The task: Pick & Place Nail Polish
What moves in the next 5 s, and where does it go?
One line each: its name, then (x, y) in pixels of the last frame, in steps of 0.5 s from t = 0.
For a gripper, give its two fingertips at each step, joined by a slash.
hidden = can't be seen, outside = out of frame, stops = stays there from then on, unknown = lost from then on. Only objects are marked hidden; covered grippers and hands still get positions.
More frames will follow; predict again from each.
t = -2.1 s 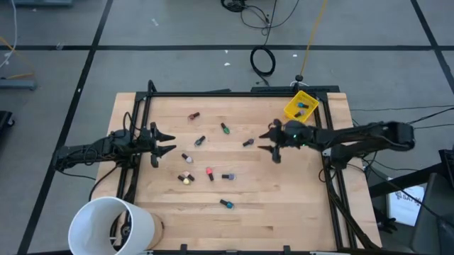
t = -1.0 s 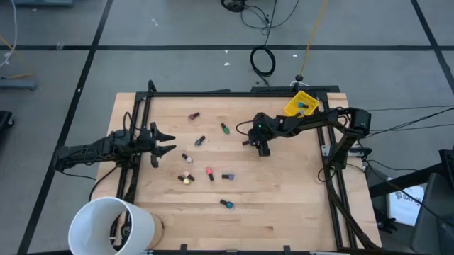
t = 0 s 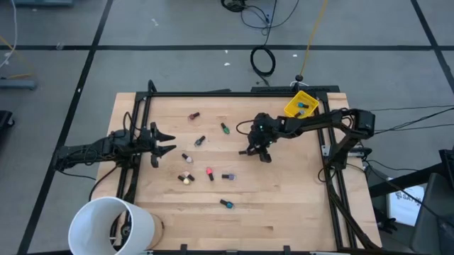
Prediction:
dark purple nail polish bottle: (245, 152) (241, 169) (250, 191) (245, 191) (231, 162) (242, 144) (254, 125) (257, 125) (256, 136) (257, 152) (260, 171)
robot's right gripper: (248, 155)/(247, 152) (246, 172)/(243, 169) (255, 192)/(250, 190) (247, 192)/(242, 188) (233, 163)/(231, 159) (247, 138)/(246, 134) (254, 128)/(255, 125) (256, 123)/(257, 120) (256, 142)/(255, 138) (261, 155)/(258, 152) (263, 174)/(259, 171)

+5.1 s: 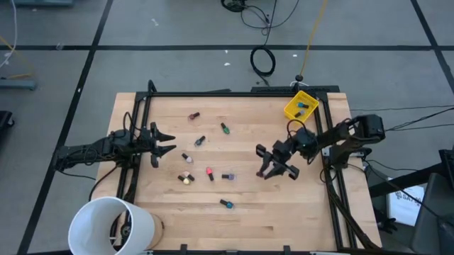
dark purple nail polish bottle: (260, 175) (263, 185) (241, 165) (236, 137) (257, 115) hidden hidden (296, 114) hidden hidden (294, 115)
robot's right gripper: (263, 178)/(259, 175) (266, 190)/(261, 187) (241, 169)/(238, 165) (234, 138)/(234, 134) (257, 119)/(259, 116) (297, 108)/(300, 106) (301, 112)/(304, 111) (299, 113)/(305, 110) (273, 113)/(277, 109) (260, 137)/(261, 131) (265, 160)/(262, 153)

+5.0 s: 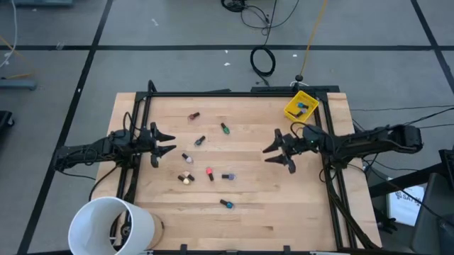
pale pink nail polish bottle: (189, 176) (189, 176) (189, 176) (189, 176) (189, 176) (189, 176) (190, 176) (192, 177) (194, 178) (197, 173) (201, 169)
robot's left gripper: (176, 139)/(177, 146) (176, 139)/(177, 146) (176, 138)/(177, 146) (173, 131)/(171, 137) (180, 132)/(182, 139) (187, 164)/(186, 172) (181, 173)/(179, 180) (184, 175)/(182, 182) (186, 175)/(184, 182) (185, 180)/(185, 181) (192, 176)/(191, 183)
robot's right gripper: (265, 160)/(262, 153) (267, 162)/(265, 155) (268, 162)/(265, 155) (267, 162)/(265, 156) (265, 152)/(264, 145) (265, 145)/(264, 138) stops

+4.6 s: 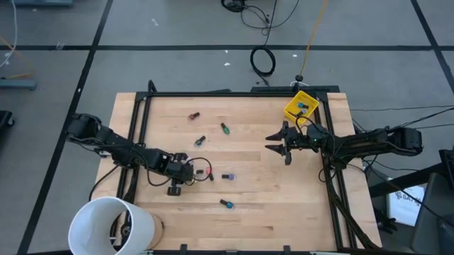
cream nail polish bottle: (187, 181) hidden hidden hidden (208, 166) (222, 146) (233, 141) (240, 143) stops
pale pink nail polish bottle: (197, 172) (201, 168) (201, 167) hidden hidden (200, 161) stops
robot's left gripper: (185, 179)/(185, 181) (194, 177)/(193, 183) (197, 179)/(196, 185) (198, 180)/(198, 182) (207, 161)/(207, 163) (224, 143)/(225, 145) (235, 138)/(235, 140) (244, 141)/(244, 143) (245, 143)/(244, 145) stops
robot's right gripper: (265, 145)/(264, 139) (265, 146)/(264, 139) (265, 146)/(264, 139) (265, 146)/(264, 139) (265, 144)/(265, 137) (265, 133)/(266, 127) (253, 133)/(255, 127) (246, 141)/(246, 129) (247, 150)/(245, 137) (244, 149)/(243, 138) (244, 146)/(243, 141)

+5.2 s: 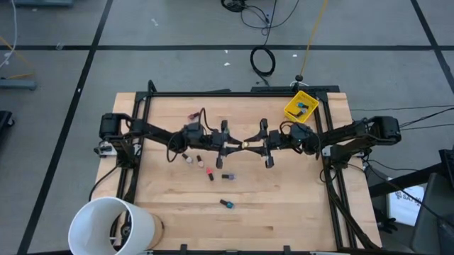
cream nail polish bottle: (242, 145) (242, 142) (243, 139) (244, 141) (244, 145) (252, 141) (260, 138) (267, 136) (267, 135) hidden hidden
robot's left gripper: (245, 146)/(245, 150) (245, 139)/(245, 148) (243, 139)/(244, 149) (234, 139)/(236, 148) (222, 136)/(225, 145) stops
robot's right gripper: (244, 146)/(243, 141) (243, 145)/(243, 140) (244, 138)/(244, 134) (244, 136)/(244, 133) (244, 140)/(244, 140) (258, 137)/(259, 134) (263, 141)/(268, 136) (272, 141)/(276, 137) (257, 136)/(261, 132) (264, 148)/(267, 144) (270, 141)/(273, 137)

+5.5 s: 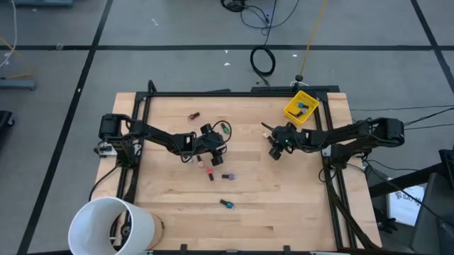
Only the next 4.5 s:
cream nail polish bottle: (268, 137) (264, 137) (261, 135) (258, 131) (259, 131) (265, 140) (268, 143) (265, 138) (265, 130) (266, 118)
robot's left gripper: (223, 138)/(226, 147) (223, 138)/(226, 147) (225, 139)/(228, 147) (216, 131)/(217, 140) (190, 124)/(191, 133) (184, 125)/(186, 133) stops
robot's right gripper: (269, 142)/(272, 138) (265, 140)/(267, 138) (263, 140)/(264, 138) (261, 134)/(261, 132) (261, 134)/(262, 132) (268, 136)/(268, 134) (272, 148)/(271, 146) (270, 141)/(271, 139) (264, 133)/(265, 131) (270, 116)/(271, 114)

